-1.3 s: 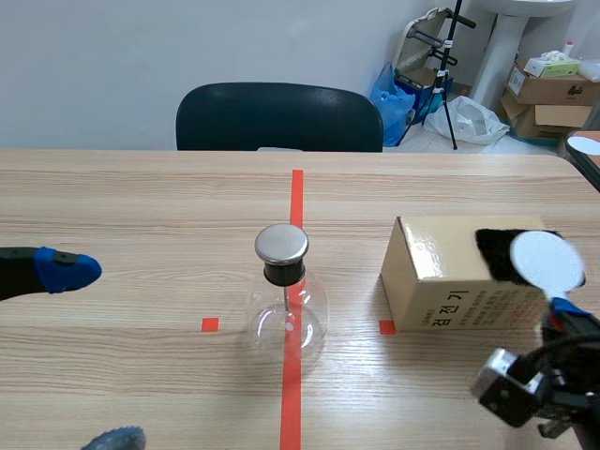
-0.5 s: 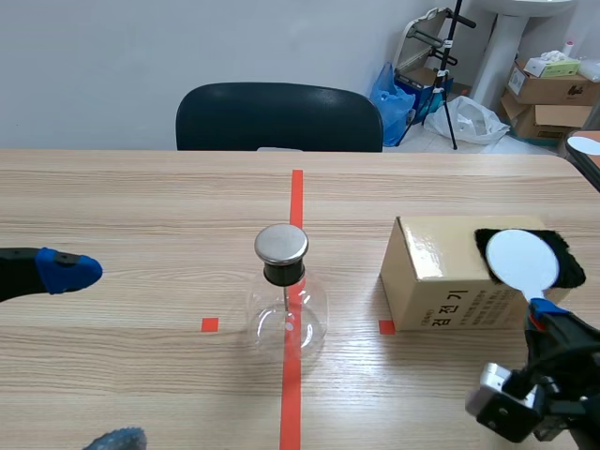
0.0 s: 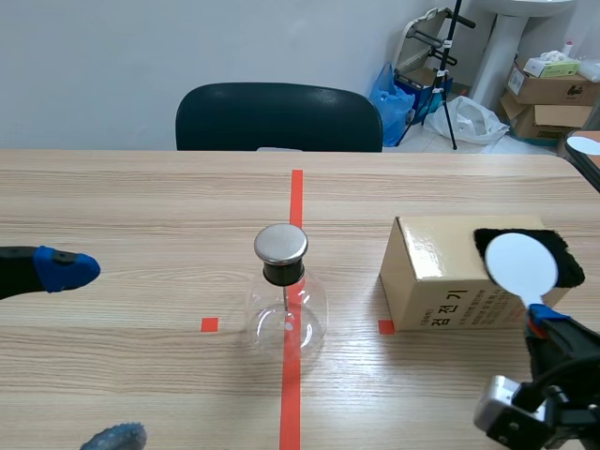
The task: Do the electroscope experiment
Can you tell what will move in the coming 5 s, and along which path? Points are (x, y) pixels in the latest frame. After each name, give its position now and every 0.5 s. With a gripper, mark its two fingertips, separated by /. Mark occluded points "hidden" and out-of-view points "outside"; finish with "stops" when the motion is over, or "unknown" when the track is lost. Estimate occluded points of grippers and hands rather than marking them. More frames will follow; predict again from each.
white round plastic paddle: (522, 267) (528, 266) (534, 265) (537, 262) (521, 188) (430, 180) (379, 201) (375, 206) (380, 210) stops
robot's left gripper: (95, 275)/(134, 416) (95, 274)/(134, 416) (95, 274)/(134, 416) (119, 309)/(150, 407) (169, 338)/(169, 338) (201, 318)/(201, 318) (224, 326)/(224, 326) (230, 326)/(230, 326) stops
robot's right gripper: (530, 320)/(530, 319) (576, 323)/(577, 322) (556, 318)/(557, 317) (546, 311)/(546, 310) (538, 228)/(539, 227) (445, 221)/(445, 220) (394, 242)/(394, 241) (379, 250)/(379, 249) (392, 253)/(393, 251) stops

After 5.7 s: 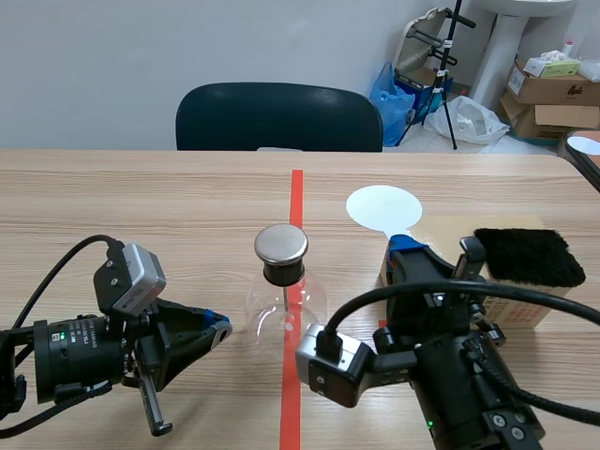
white round plastic paddle: (384, 211) (384, 211) (384, 211) (384, 211) (384, 211) (384, 211) (366, 216) (320, 228) (292, 235) stops
robot's right gripper: (396, 252)/(396, 251) (396, 252)/(396, 251) (396, 252)/(396, 251) (396, 252)/(396, 251) (396, 252)/(396, 251) (396, 252)/(396, 251) (375, 256)/(376, 255) (324, 274)/(324, 273) (318, 277)/(318, 276) stops

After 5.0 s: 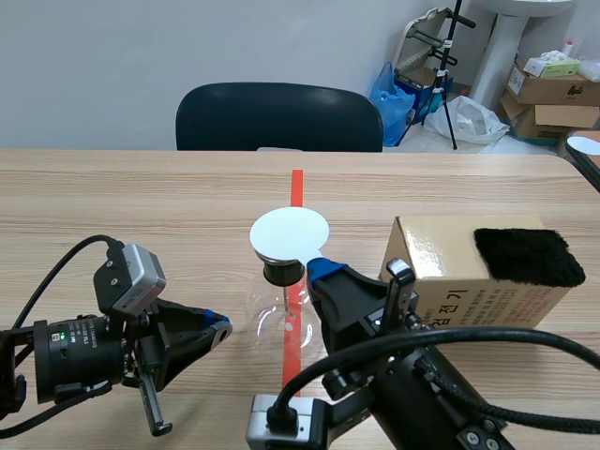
white round plastic paddle: (291, 235) (350, 219) (417, 209) (414, 210) (330, 222) (289, 237) (280, 240) (281, 240) (311, 230) (365, 216) (393, 212)
robot's right gripper: (317, 278)/(317, 277) (366, 259)/(366, 257) (427, 249)/(428, 247) (425, 249)/(426, 248) (350, 263)/(350, 262) (308, 282)/(308, 281) (308, 282)/(308, 281) (308, 282)/(308, 281) (324, 274)/(324, 273) (398, 252)/(399, 250) (427, 249)/(427, 247)

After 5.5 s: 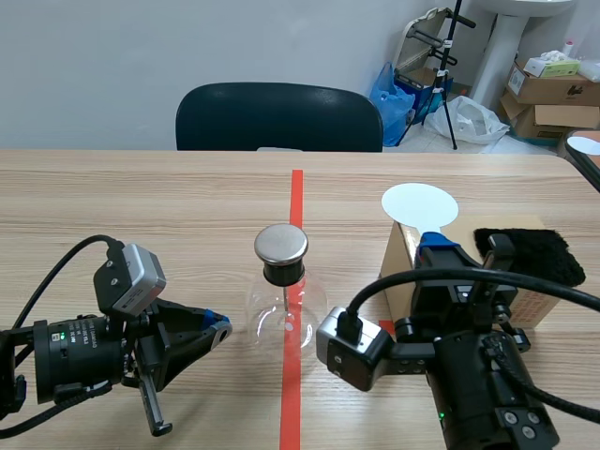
white round plastic paddle: (421, 208) (421, 208) (421, 208) (421, 208) (421, 208) (421, 208) (416, 208) (392, 210) (318, 227) (287, 237) (287, 237)
robot's right gripper: (427, 249)/(427, 247) (427, 249)/(427, 247) (427, 249)/(427, 247) (427, 249)/(427, 247) (427, 249)/(427, 247) (427, 249)/(427, 247) (427, 249)/(427, 247) (401, 251)/(401, 250) (335, 269)/(335, 268) (313, 280)/(313, 278) (313, 280)/(313, 278)

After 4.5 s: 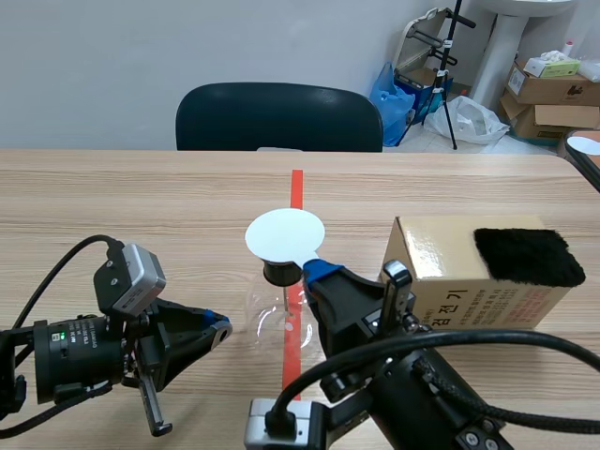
white round plastic paddle: (287, 237) (287, 237) (287, 237) (287, 237) (287, 237) (287, 237) (287, 237) (300, 233) (333, 224) (366, 214) (409, 209)
robot's right gripper: (313, 280)/(313, 278) (313, 280)/(313, 278) (313, 280)/(313, 278) (313, 280)/(313, 278) (313, 280)/(313, 278) (313, 280)/(313, 278) (313, 280)/(313, 278) (313, 280)/(313, 278) (318, 277)/(318, 276) (380, 255)/(380, 254) (428, 249)/(428, 247)

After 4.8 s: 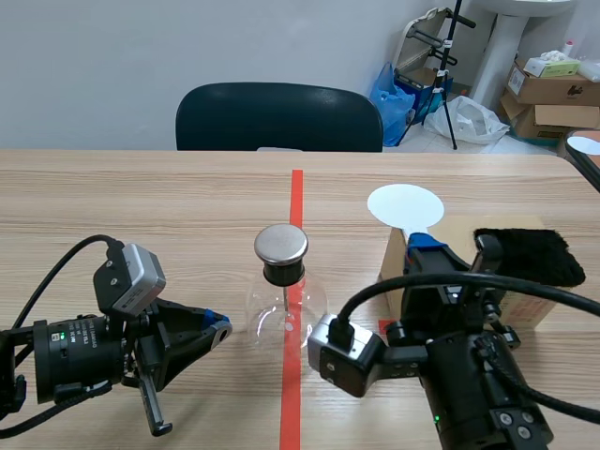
white round plastic paddle: (406, 209) (413, 209) (370, 216) (304, 233) (276, 243) (274, 243) (305, 231) (389, 210) (427, 209) (410, 211) (367, 214)
robot's right gripper: (416, 250)/(416, 248) (433, 248)/(433, 247) (385, 254)/(385, 253) (316, 278)/(316, 277) (303, 285)/(303, 284) (303, 285)/(303, 284) (322, 275)/(322, 274) (398, 252)/(398, 250) (444, 248)/(445, 247) (436, 248)/(436, 247) (372, 257)/(372, 256)

